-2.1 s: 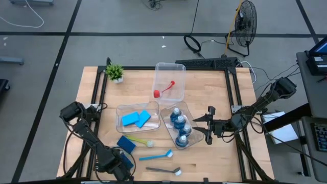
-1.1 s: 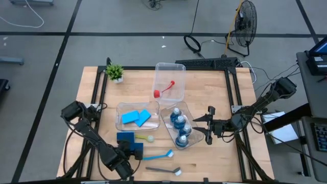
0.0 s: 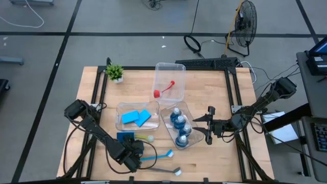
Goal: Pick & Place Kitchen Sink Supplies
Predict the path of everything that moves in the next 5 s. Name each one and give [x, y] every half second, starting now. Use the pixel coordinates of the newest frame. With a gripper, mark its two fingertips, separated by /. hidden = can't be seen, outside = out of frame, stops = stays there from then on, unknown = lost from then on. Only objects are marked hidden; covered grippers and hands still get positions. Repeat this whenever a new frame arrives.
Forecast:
dark blue sponge: [136, 150] [138, 147] [137, 146] [137, 142] [140, 129] [143, 116] [143, 116] stops
robot's left gripper: [135, 143]/[138, 154] [136, 141]/[139, 152] [135, 142]/[138, 152] [137, 146]/[138, 147] [150, 138]/[150, 139] [141, 110]/[142, 112] [136, 106]/[140, 111] [121, 108]/[130, 115] [118, 130]/[126, 136] [122, 138]/[128, 145] [124, 138]/[129, 145]

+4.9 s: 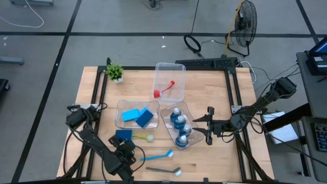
dark blue sponge: [123, 135] [123, 134] [124, 135] [128, 139] [138, 126] hidden hidden [156, 114] stops
green dish brush: [140, 136] [140, 136] [141, 138] [144, 144] [147, 149] [147, 149] [147, 149] [147, 149] hidden hidden hidden
robot's left gripper: [123, 139]/[129, 146] [123, 133]/[128, 139] [125, 134]/[129, 138] [129, 141]/[129, 142] [139, 132]/[139, 132] [143, 111]/[144, 112] [138, 105]/[144, 111] [144, 129]/[148, 138] [144, 145]/[146, 155] [149, 144]/[150, 154] [148, 144]/[149, 151]
robot's right gripper: [192, 128]/[193, 121] [192, 128]/[193, 121] [192, 128]/[193, 121] [192, 128]/[193, 121] [192, 128]/[193, 121] [192, 128]/[193, 121] [192, 128]/[192, 122] [193, 131]/[193, 125] [195, 136]/[195, 130] stops

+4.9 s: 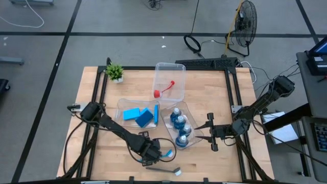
green dish brush: hidden hidden [156, 120] [168, 87] [175, 87] stops
robot's left gripper: [147, 143]/[149, 151] [149, 146]/[149, 147] [161, 122]/[161, 124] [172, 78]/[173, 80] [170, 69]/[173, 71] [175, 99]/[178, 107] [164, 144]/[164, 156] [160, 154]/[160, 164] [156, 147]/[156, 156] [156, 146]/[156, 152] [158, 148]/[159, 150]

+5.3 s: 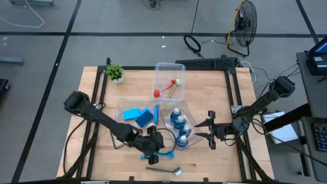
blue dish brush: [158, 156] [159, 166] [159, 166] [159, 163] [160, 156] [162, 150] [163, 149] [164, 139] [169, 101] [168, 75] [166, 78]
robot's left gripper: [165, 147]/[165, 147] [164, 150]/[164, 153] [162, 158]/[162, 169] [163, 158]/[162, 167] [160, 147]/[159, 153] [164, 146]/[164, 148] [163, 151]/[163, 153] [167, 144]/[166, 147] [173, 97]/[174, 99] [168, 70]/[170, 71] [173, 83]/[176, 89]

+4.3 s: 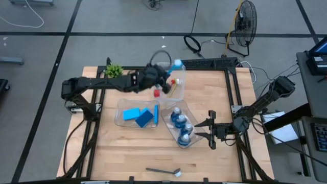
blue dish brush: [169, 73] [167, 77] [164, 81] [162, 84] stops
gray dish brush: [165, 171] [165, 171] [165, 171] [165, 171] [164, 171] [165, 167] [166, 160] [162, 155] [167, 152] [171, 99] [174, 85]
robot's left gripper: [169, 73]/[170, 75] [168, 70]/[172, 74] [173, 115]/[173, 122] [162, 155]/[160, 165] [156, 164]/[154, 171] [153, 161]/[152, 167] [152, 158]/[153, 160] [151, 154]/[151, 157] [157, 153]/[157, 156] [166, 107]/[167, 109] [167, 83]/[170, 84]

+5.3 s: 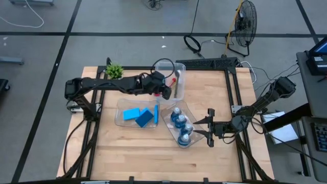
robot's left gripper: [165, 83]/[171, 87] [148, 99]/[149, 109] [131, 106]/[128, 117] [124, 110]/[119, 121] stops
robot's right gripper: [193, 130]/[193, 124] [194, 132]/[194, 125] [197, 126]/[198, 120] [212, 117]/[211, 110] [213, 122]/[211, 116] [208, 119]/[207, 114] stops

